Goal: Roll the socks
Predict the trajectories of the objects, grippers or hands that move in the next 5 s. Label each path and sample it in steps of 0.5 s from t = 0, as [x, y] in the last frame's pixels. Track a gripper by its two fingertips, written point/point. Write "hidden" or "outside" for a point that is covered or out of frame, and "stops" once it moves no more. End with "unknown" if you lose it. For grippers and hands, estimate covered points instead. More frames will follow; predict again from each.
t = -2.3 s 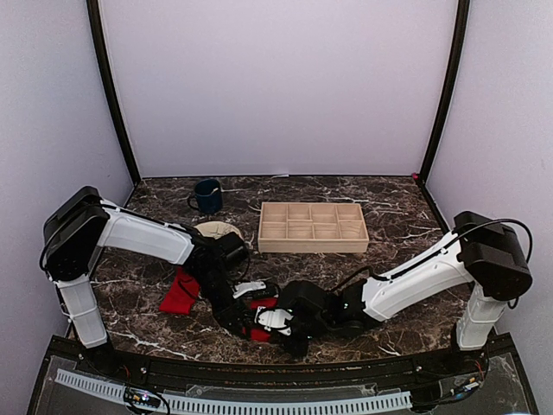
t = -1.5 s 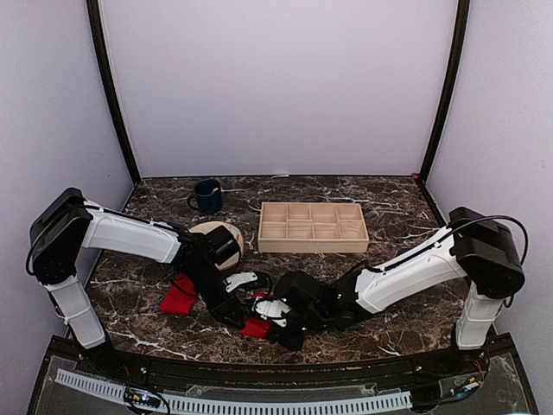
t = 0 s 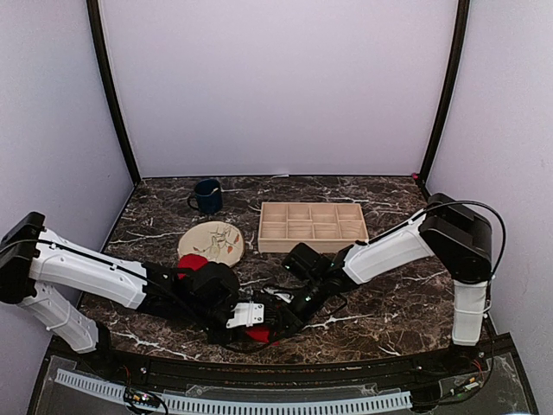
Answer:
robot's left gripper: [253, 323]/[252, 340] [258, 327]/[255, 342] [257, 334]/[254, 348] [259, 341]/[257, 345] [259, 336]/[258, 340] [259, 338]/[258, 342] [256, 341]/[256, 344] stops
robot's right gripper: [271, 340]/[271, 339] [272, 342]/[272, 342] [272, 342]/[272, 342] [272, 343]/[273, 343] [275, 337]/[280, 337] [285, 326]/[291, 324] [297, 314]/[303, 309] [282, 344]/[287, 330] [274, 350]/[279, 333] [272, 348]/[275, 336] [271, 343]/[271, 342]

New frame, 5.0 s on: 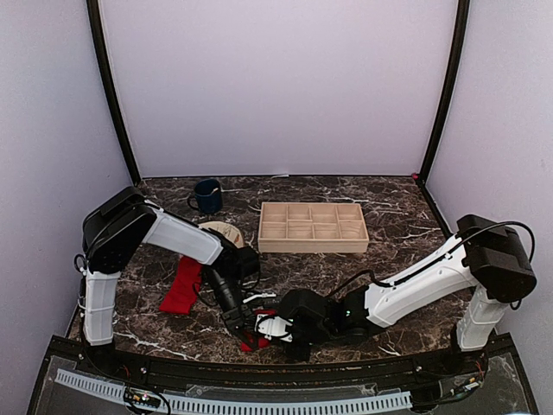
robot's left gripper: [255, 344]/[255, 346] [252, 335]/[254, 339] [249, 323]/[251, 327] [244, 313]/[246, 318] [237, 285]/[241, 292] [243, 297]/[248, 309] [253, 323]/[255, 336] [257, 329]/[258, 343] [255, 330]/[256, 344] [257, 338]/[257, 343] [255, 332]/[255, 335]
robot's right gripper: [271, 343]/[271, 342] [271, 342]/[271, 341] [272, 338]/[272, 337] [273, 336]/[273, 335] [273, 335]/[273, 334] [272, 336]/[272, 335] [272, 338]/[273, 338] [272, 341]/[272, 341] [274, 341]/[274, 341] [275, 341]/[276, 340] [278, 341]/[282, 337]

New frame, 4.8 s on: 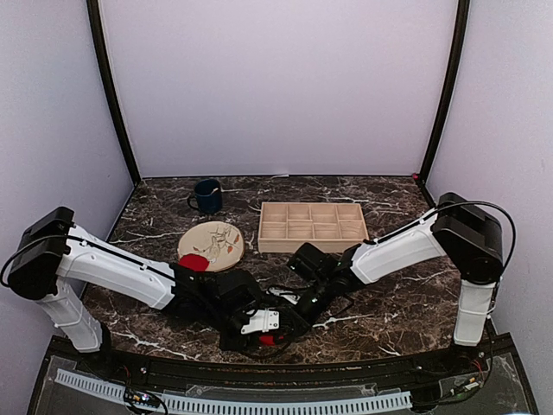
red sock with white trim: [267, 330] [264, 330] [263, 332] [262, 334] stops
robot's left gripper: [258, 338]/[258, 342] [253, 337]/[253, 340] [250, 340]/[249, 343] [253, 343]/[253, 346] [253, 344]/[253, 347] [252, 345]/[251, 347] [252, 345]/[251, 348] [252, 345]/[251, 347] [251, 343]/[252, 346] [250, 339]/[251, 343] [246, 333]/[248, 337]
robot's right gripper: [276, 342]/[279, 339] [283, 336]/[289, 334] [297, 322]/[303, 318] [288, 342]/[295, 330] [274, 347]/[280, 331] [270, 349]/[276, 332] [266, 352]/[271, 336] [268, 350]/[269, 343] [268, 348]/[268, 346] [268, 345]/[268, 344] [268, 343]/[269, 342]

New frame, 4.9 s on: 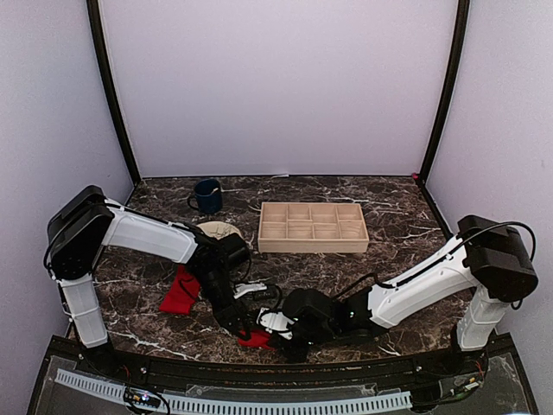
red sock with white trim: [257, 335] [258, 331] [259, 328] [262, 323] [265, 326] [270, 326] [271, 329] [273, 332] [277, 335] [280, 337] [280, 338]
robot's left gripper: [246, 334]/[248, 338] [243, 321]/[245, 326] [238, 300]/[241, 306] [243, 300]/[245, 309] [250, 311]/[252, 324] [255, 318]/[256, 333] [259, 325]/[258, 340] [265, 324]/[263, 339] [267, 332]/[265, 345] [273, 338]/[272, 343] [271, 340]/[270, 344]
robot's right gripper: [268, 344]/[268, 343] [269, 341]/[269, 340] [270, 337]/[270, 336] [273, 332]/[273, 332] [274, 334]/[274, 334] [279, 331]/[279, 332] [279, 333]/[280, 333] [282, 337]/[282, 337] [283, 339]/[283, 339] [287, 343]/[289, 344] [293, 332]/[298, 334]

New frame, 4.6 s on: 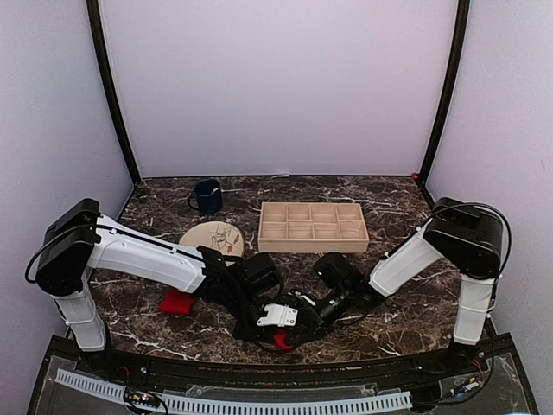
robot's left gripper: [273, 338]/[272, 343] [271, 340]/[270, 344] [272, 343]/[271, 346] [272, 342]/[272, 345] [273, 342]/[273, 344] [272, 344]/[272, 345] [273, 343]/[273, 344] [272, 343]/[272, 344] [272, 341]/[272, 343] [269, 331]/[270, 334] [265, 323]/[266, 327]
robot's right gripper: [286, 342]/[289, 343] [294, 331]/[299, 333] [306, 315]/[312, 315] [311, 322]/[318, 317] [292, 349]/[301, 336] [289, 348]/[298, 332] [287, 352]/[293, 334] [285, 352]/[289, 341] [286, 347]/[287, 344] [284, 342]/[285, 340] [286, 340]/[287, 338]

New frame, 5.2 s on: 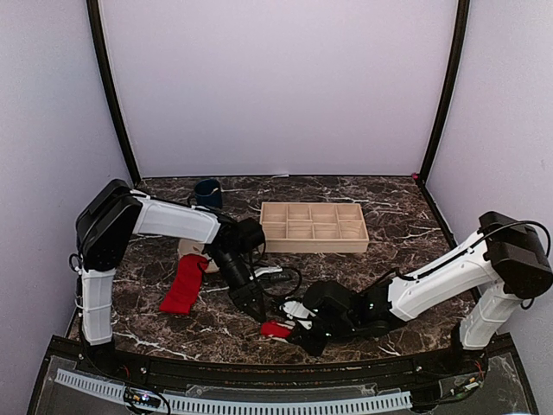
robot's left gripper: [263, 317]/[264, 321] [253, 302]/[255, 308] [253, 283]/[257, 294] [262, 298]/[266, 314] [273, 314]/[273, 333] [278, 330]/[275, 349] [283, 328]/[278, 345] [285, 331]/[282, 341] [288, 336]/[286, 341] [291, 333]/[290, 339] [283, 320]/[282, 325]
robot's right gripper: [288, 338]/[289, 337] [289, 337]/[290, 336] [292, 334]/[293, 333] [291, 337]/[292, 336] [291, 341]/[292, 340] [291, 342]/[292, 342] [291, 343]/[292, 342] [292, 344]/[293, 344] [293, 343]/[297, 343] [301, 339]/[306, 339] [307, 320]/[314, 320]

